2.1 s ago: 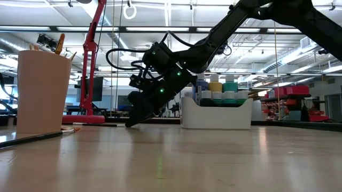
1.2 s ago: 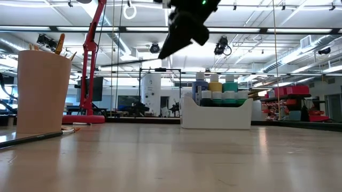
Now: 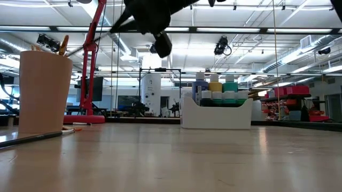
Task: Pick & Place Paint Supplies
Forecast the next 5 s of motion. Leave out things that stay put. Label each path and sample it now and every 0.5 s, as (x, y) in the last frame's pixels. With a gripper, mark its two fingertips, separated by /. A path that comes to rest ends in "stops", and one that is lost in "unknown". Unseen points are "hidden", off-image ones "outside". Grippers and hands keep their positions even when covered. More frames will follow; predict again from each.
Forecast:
thin black paintbrush: (84, 46) (84, 46) (81, 49) (68, 69) (57, 87) stops
robot's left gripper: outside outside outside outside outside (108, 10)/(112, 8) (90, 52)/(94, 50) (91, 92)/(93, 92) (97, 111)/(97, 112) (90, 122)/(90, 125) (86, 126)/(87, 127)
robot's right gripper: (112, 30)/(112, 30) (109, 25)/(108, 25) (104, 28)/(102, 25) (96, 15)/(93, 7) (115, 22)/(115, 18) (173, 30)/(172, 29) (192, 25)/(192, 24) (196, 30)/(196, 29) (199, 39)/(199, 38) stops

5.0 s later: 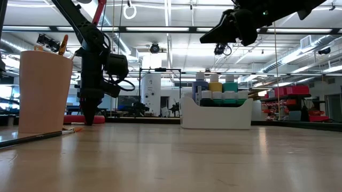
thin black paintbrush: (67, 124) (79, 89) (91, 54) (87, 12) (70, 21) (64, 52) (57, 86) stops
robot's left gripper: (86, 126)/(87, 127) (97, 113)/(97, 113) (110, 38)/(110, 38) outside outside (86, 13)/(85, 10) (93, 12)/(91, 8) (107, 10)/(107, 8) (76, 55)/(80, 55) (52, 82)/(51, 82) (35, 102)/(27, 101)
robot's right gripper: (199, 41)/(199, 40) (199, 41)/(199, 40) (199, 39)/(199, 39) (198, 37)/(198, 36) (198, 36)/(198, 35) (196, 30)/(196, 29) (192, 12)/(192, 13) (193, 8)/(192, 9) stops

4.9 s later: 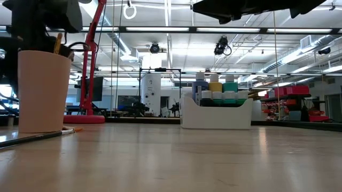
robot's left gripper: (33, 99)/(24, 98) (50, 98)/(44, 98) (57, 78)/(51, 77) (46, 83)/(33, 84) (48, 96)/(33, 97) (57, 103)/(42, 104) (57, 103)/(43, 104) (62, 106)/(50, 106) (66, 109)/(54, 109) (72, 107)/(65, 109) (70, 108)/(62, 109)
robot's right gripper: (193, 8)/(192, 9) (193, 7)/(192, 9) (193, 7)/(192, 9) (193, 7)/(192, 9) (192, 7)/(192, 8) (193, 7)/(192, 9) (193, 7)/(192, 8) (193, 7)/(192, 8) (193, 7)/(192, 8) (185, 11)/(184, 13) (137, 45)/(140, 51)

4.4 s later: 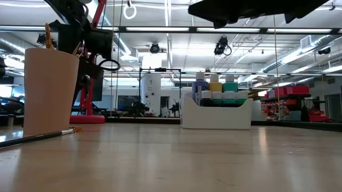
wide orange-bristled paintbrush: (38, 137) (38, 137) (38, 137) (38, 137) (38, 137) (72, 132) (75, 130) (108, 106) (142, 83) (154, 71) (151, 68)
black paintbrush with silver ferrule: (34, 139) (34, 139) (34, 139) (34, 139) (34, 139) (51, 137) (67, 137) stops
robot's left gripper: (70, 108)/(63, 109) (69, 109)/(61, 109) (72, 107)/(65, 109) (72, 107)/(65, 109) (72, 107)/(65, 109) (72, 107)/(65, 109) (72, 107)/(65, 109) (72, 107)/(65, 109) (87, 94)/(83, 97) (145, 43)/(145, 37) (160, 55)/(157, 48)
robot's right gripper: (190, 8)/(189, 10) (149, 34)/(150, 40) (97, 90)/(105, 93) (77, 115)/(88, 114) (76, 118)/(85, 117) (72, 128)/(81, 127) (76, 130)/(77, 130) (110, 110)/(111, 110) (172, 60)/(172, 60) (189, 45)/(189, 45) (183, 40)/(183, 40)

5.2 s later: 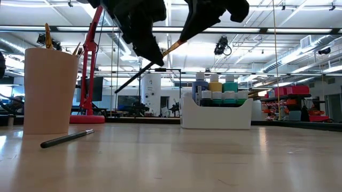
wide orange-bristled paintbrush: (149, 67) (138, 54) (126, 42) (83, 12) (66, 36) (65, 81) stops
black paintbrush with silver ferrule: (67, 138) (67, 138) (67, 138) (67, 138) (67, 138) (67, 138) (67, 138) (68, 138) (72, 137) (108, 135) (157, 135)
robot's left gripper: (162, 64)/(161, 59) (160, 65)/(160, 64) (143, 46)/(143, 46) outside (91, 14)/(90, 12) (89, 42)/(88, 39) (98, 30)/(97, 28) stops
robot's right gripper: (182, 40)/(182, 40) (176, 34)/(176, 34) (177, 35)/(175, 34) (175, 32)/(174, 33) (172, 22)/(169, 27) outside/(145, 8) (71, 52)/(76, 57) (81, 119)/(94, 119) (90, 127)/(101, 127) (111, 134)/(114, 133) (124, 113)/(132, 112)

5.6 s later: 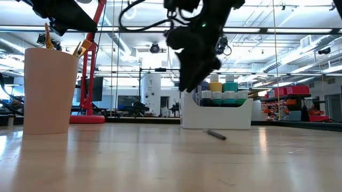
black paintbrush with silver ferrule: (215, 134) (243, 135) (266, 136) (270, 136) (265, 135) (254, 134) (241, 133) (227, 133) (213, 133) (207, 133) (207, 133)
robot's left gripper: (97, 30)/(97, 27) (97, 30)/(97, 27) (98, 28)/(98, 24) (99, 27)/(98, 24) (99, 27)/(98, 24) (99, 27)/(99, 24) (100, 27)/(99, 24) (108, 1)/outside outside stops
robot's right gripper: (178, 92)/(185, 93) (266, 118)/(268, 118) (252, 120)/(255, 119) (265, 122)/(251, 118) (268, 133)/(251, 130) (266, 133)/(254, 131) (255, 130)/(255, 129) (224, 96)/(224, 96) (230, 102)/(228, 101) (248, 122)/(243, 121) (246, 133)/(235, 129)

